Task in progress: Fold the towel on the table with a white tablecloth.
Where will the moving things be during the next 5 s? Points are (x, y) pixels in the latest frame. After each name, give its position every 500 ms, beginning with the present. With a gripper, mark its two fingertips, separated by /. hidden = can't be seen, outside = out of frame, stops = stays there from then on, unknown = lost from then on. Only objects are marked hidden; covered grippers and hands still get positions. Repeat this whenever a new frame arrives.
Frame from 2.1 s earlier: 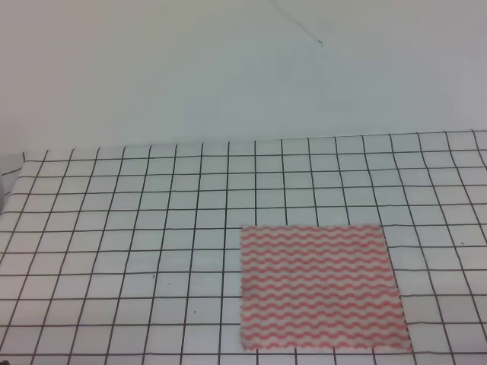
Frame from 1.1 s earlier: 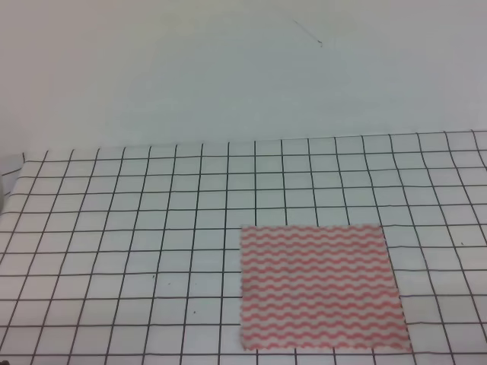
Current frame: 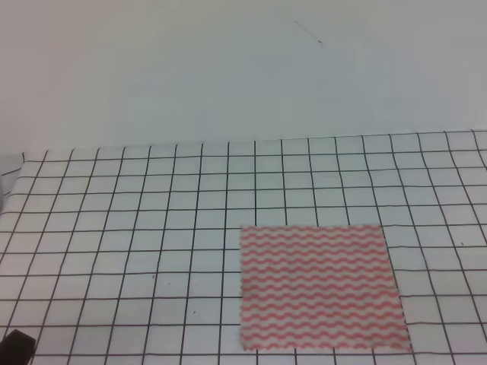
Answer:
left gripper: (17, 331)/(34, 341) (55, 331)/(72, 344) (68, 298)/(84, 316) (124, 310)/(134, 329) (180, 322)/(185, 341) (228, 326)/(229, 346) (247, 297)/(246, 320) (253, 308)/(248, 339) (256, 309)/(251, 340) (259, 306)/(253, 334) (262, 303)/(255, 330)

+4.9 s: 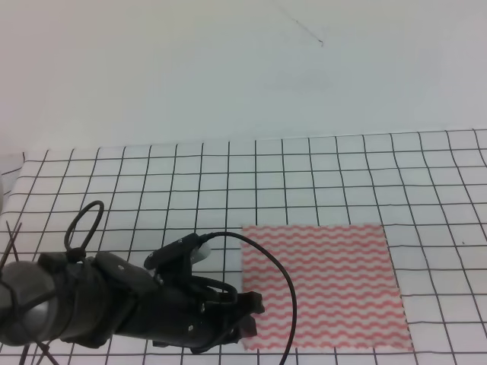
left gripper: (262, 303)/(255, 330) (263, 304)/(257, 332) (264, 304)/(261, 334) (264, 304)/(260, 338) (266, 300)/(258, 336) (274, 270)/(267, 300) (262, 257)/(264, 293) (231, 281)/(234, 314) (233, 291)/(243, 326) (241, 291)/(252, 327) (245, 293)/(256, 328)
right gripper: outside outside outside outside outside outside (472, 293)/(473, 310) (470, 299)/(471, 316) stops

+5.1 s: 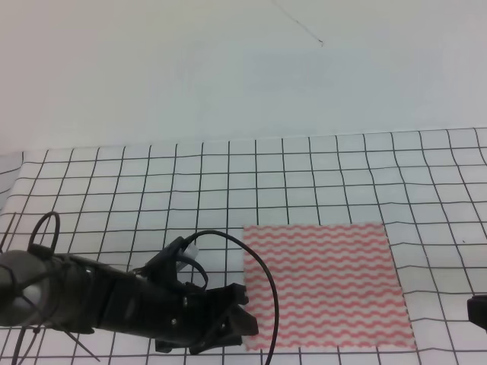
pink and white wavy-striped towel: (323, 287) (323, 287) (323, 287) (324, 279) (326, 268) (329, 267) (323, 257) (319, 251) stops
left gripper: (246, 294)/(257, 328) (247, 294)/(261, 329) (249, 294)/(263, 331) (254, 272)/(265, 304) (258, 245)/(266, 274) (270, 225)/(280, 255) (258, 208)/(267, 236) (256, 212)/(263, 233) (260, 204)/(262, 213) (239, 165)/(238, 176) (213, 136)/(213, 149)
right gripper: (469, 302)/(470, 319) (469, 301)/(470, 319) (469, 301)/(470, 319) (468, 300)/(470, 318) (468, 299)/(470, 316) (466, 302)/(469, 319) (466, 302)/(469, 319) (466, 302)/(469, 319) (467, 296)/(469, 313) (452, 257)/(454, 273) (422, 215)/(427, 228)

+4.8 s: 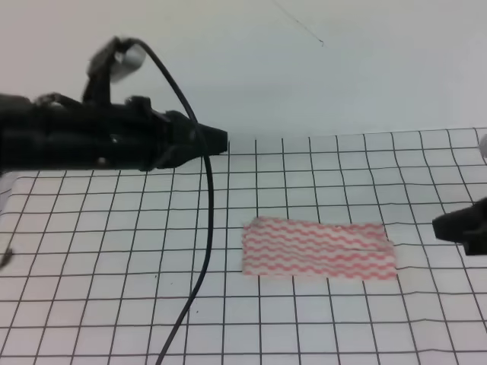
left gripper: (226, 135)/(226, 148) (199, 137)/(198, 151) (181, 161)/(180, 176) (163, 186)/(162, 201) (152, 201)/(151, 216) (152, 201)/(151, 216) (154, 205)/(153, 220) (157, 208)/(154, 224) stops
right gripper: (434, 221)/(437, 236) (409, 208)/(415, 220) (393, 219)/(400, 229) (377, 231)/(385, 239) (368, 239)/(376, 246) (368, 245)/(377, 250) (362, 232)/(371, 238) (356, 220)/(365, 226) (360, 217)/(369, 223) (372, 219)/(380, 226) (373, 221)/(382, 227)

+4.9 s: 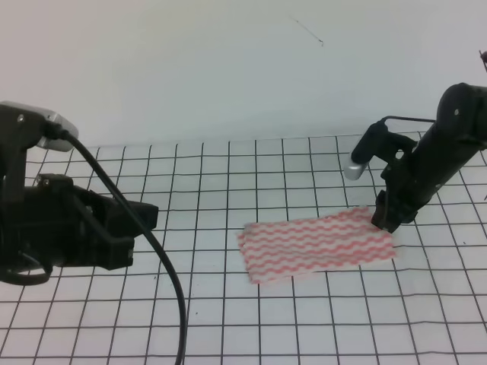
left gripper: (157, 210)/(155, 226) (157, 208)/(154, 225) (158, 210)/(156, 226) (158, 210)/(156, 226) (157, 211)/(154, 227) (152, 212)/(150, 229) (148, 214)/(146, 230) (146, 214)/(144, 231) stops
right gripper: (372, 221)/(381, 227) (374, 221)/(384, 227) (371, 200)/(380, 209) (370, 188)/(378, 196) (371, 187)/(379, 197) (377, 203)/(382, 221) (383, 219)/(385, 244) (384, 222)/(384, 250) (383, 217)/(381, 245) (382, 215)/(380, 244) (378, 221)/(378, 249)

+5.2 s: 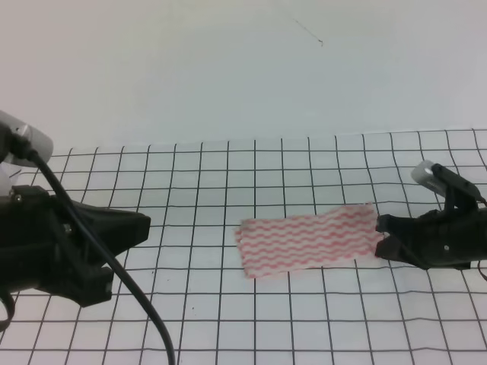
pink and white wavy-striped towel: (311, 241) (303, 240) (288, 242) (279, 244) (275, 246) (273, 247) stops
left gripper: (149, 219)/(146, 236) (149, 219)/(146, 236) (150, 221)/(147, 239) (150, 223)/(147, 242) (151, 224)/(148, 243) (152, 228)/(149, 247) (153, 231)/(149, 250) (153, 232)/(149, 251) (74, 253)/(73, 273) (27, 291)/(30, 309) (29, 304)/(34, 322)
right gripper: (377, 224)/(376, 252) (361, 218)/(355, 239) (306, 224)/(300, 243) (269, 232)/(262, 250) (255, 242)/(248, 260) (247, 215)/(245, 228) (265, 214)/(268, 224) (279, 198)/(284, 209) (352, 111)/(358, 125) outside outside

